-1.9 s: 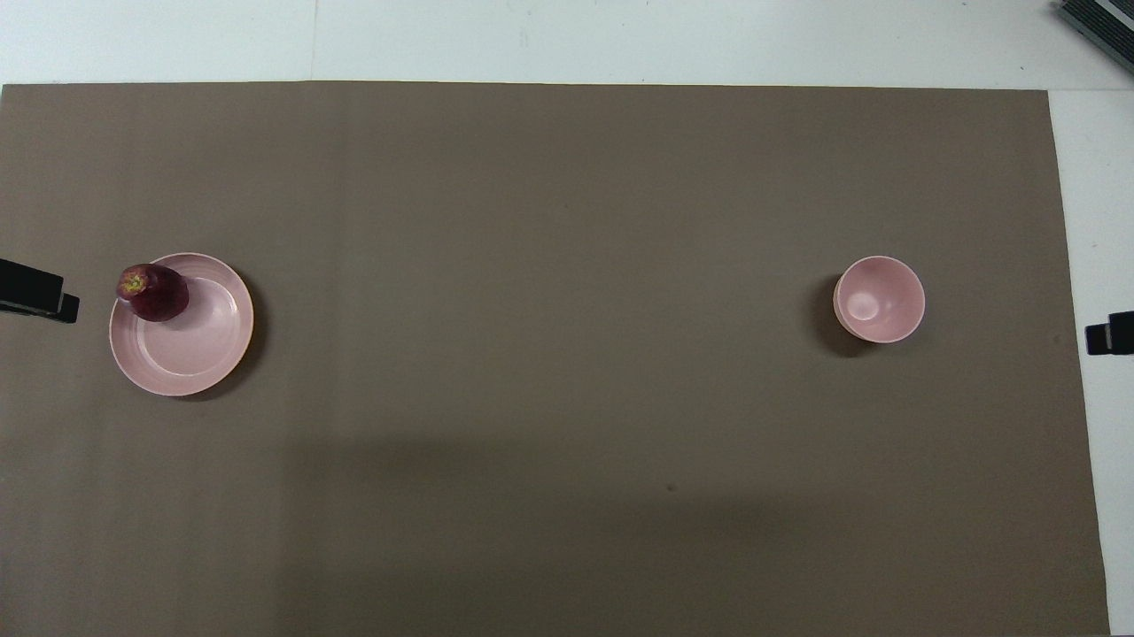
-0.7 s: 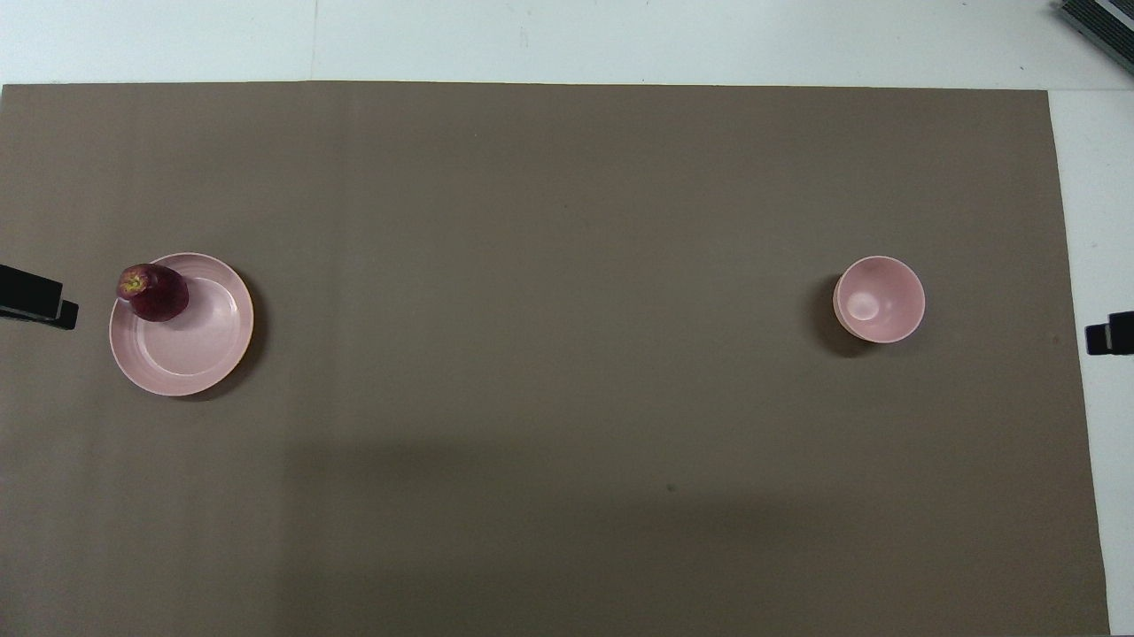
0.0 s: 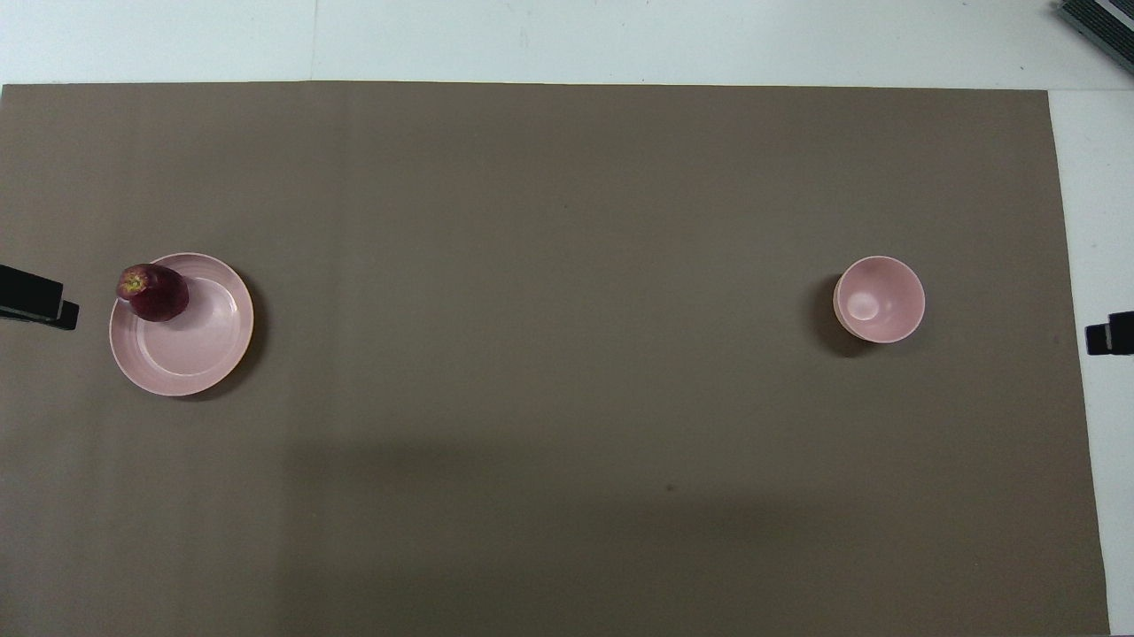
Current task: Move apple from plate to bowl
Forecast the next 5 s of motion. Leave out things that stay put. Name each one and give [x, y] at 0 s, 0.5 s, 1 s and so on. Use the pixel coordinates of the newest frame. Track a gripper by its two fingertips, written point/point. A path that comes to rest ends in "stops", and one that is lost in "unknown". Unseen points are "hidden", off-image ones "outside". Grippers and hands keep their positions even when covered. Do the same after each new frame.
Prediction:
robot's left gripper: [64, 316]/outside [77, 319]/outside [93, 304]/outside [100, 286]/[9, 292] [110, 272]/[26, 280] [156, 274]/[83, 281] [157, 282]/[89, 287] [175, 286]/[109, 289] [194, 290]/[134, 294] [188, 290]/[136, 295] [187, 279]/[132, 284]
robot's right gripper: outside/[1098, 341] outside/[1098, 341] outside/[1098, 341] outside/[1098, 341] outside/[1098, 343] outside/[1064, 342] outside/[1037, 335] outside/[1037, 336] outside/[1035, 337] outside/[1035, 339] [1103, 346]/[1008, 344]

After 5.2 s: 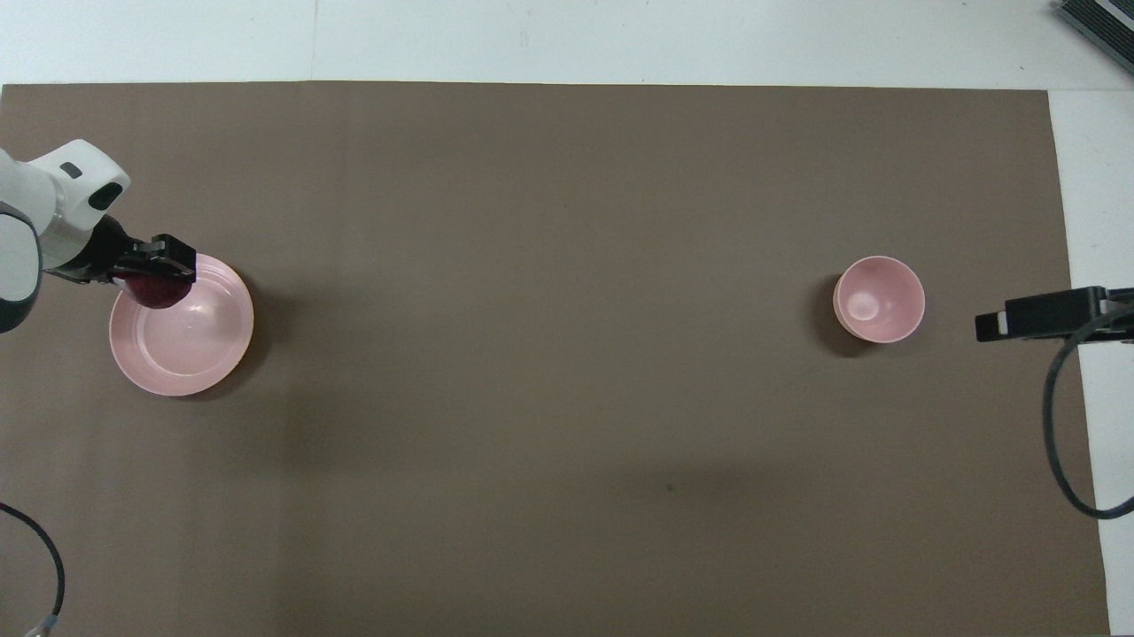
dark red apple: [156, 280] [163, 273] [260, 291] [305, 306] [336, 307] [403, 320] [505, 339] [633, 351] [679, 364] [716, 384] [735, 393]
robot's left gripper: [191, 274]/[135, 280] [204, 265]/[142, 276] [301, 281]/[240, 295] [345, 286]/[293, 320] [379, 280]/[334, 331] [468, 305]/[421, 359] [573, 320]/[530, 380] [671, 314]/[639, 379] [709, 329]/[686, 400] [751, 347]/[729, 420] [769, 354]/[748, 427]
robot's right gripper: [1062, 332]/[980, 327] [950, 311]/[892, 299] [866, 288]/[828, 286] [853, 285]/[819, 284] [824, 285]/[794, 290] [804, 293]/[781, 296] [787, 324]/[771, 324] [747, 353]/[732, 343] [742, 349]/[726, 339] [727, 347]/[708, 341] [729, 365]/[712, 361]

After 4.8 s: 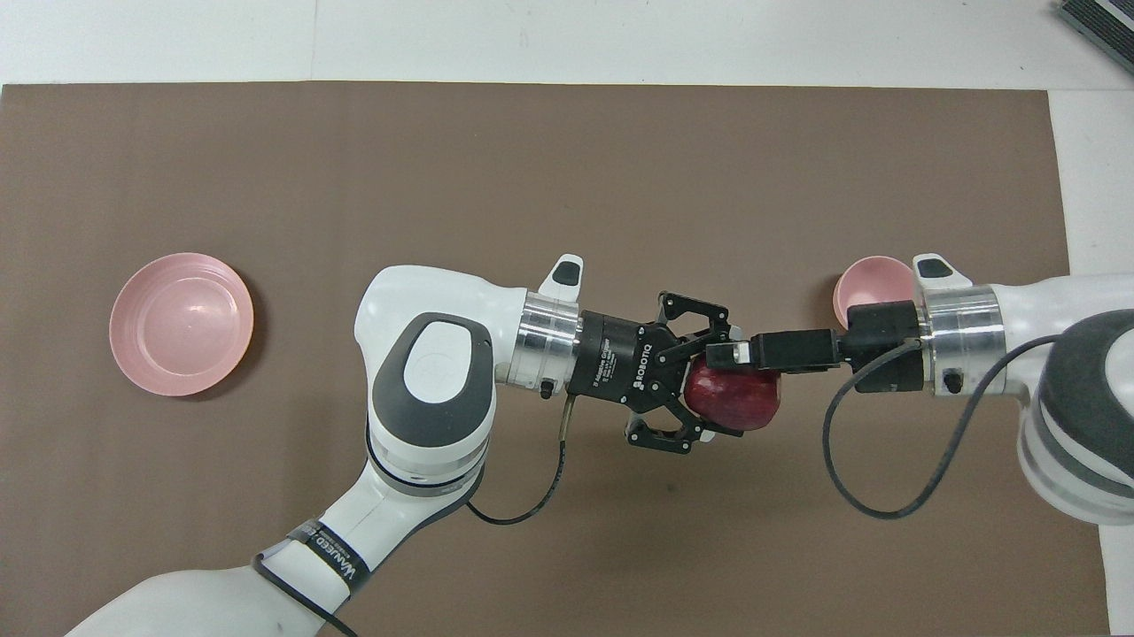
dark red apple: [732, 391] [740, 396] [739, 396] [740, 396] [757, 391] [847, 372] [906, 346] hidden hidden hidden hidden
robot's left gripper: [764, 351]/[743, 424] [773, 355]/[752, 428] [771, 354]/[751, 427] [770, 343]/[746, 433] [738, 337]/[712, 422] [654, 322]/[617, 397] [530, 285]/[489, 349] [428, 232]/[392, 300] [341, 203]/[299, 272] [280, 219]/[218, 280] [200, 259]/[112, 291]
robot's right gripper: [725, 359]/[707, 354] [734, 370]/[716, 366] [729, 370]/[714, 368] [730, 372]/[714, 369] [749, 370]/[730, 369] [837, 356]/[808, 365] [927, 313]/[883, 331] [928, 257]/[878, 286] [919, 240]/[871, 271] [913, 235]/[865, 264] [906, 248]/[858, 274]

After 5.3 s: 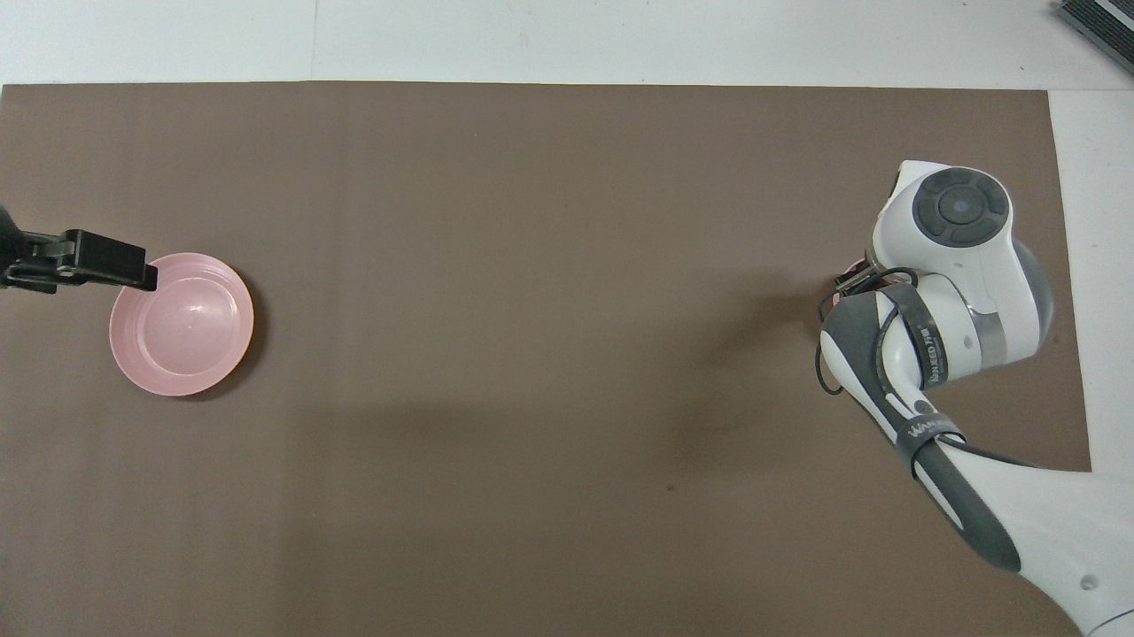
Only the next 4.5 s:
robot's left gripper: [149, 277]/[54, 281] [127, 298]/[30, 299] [127, 303]/[29, 306] [125, 302]/[27, 306] stops
robot's right gripper: [907, 258]/[859, 283] [908, 264]/[861, 289] [903, 270]/[856, 292] [909, 271]/[860, 295] [915, 266]/[855, 295] [909, 252]/[844, 275] [984, 271]/[901, 281] [1132, 331]/[1033, 335] outside/[1086, 353] outside/[1091, 354]

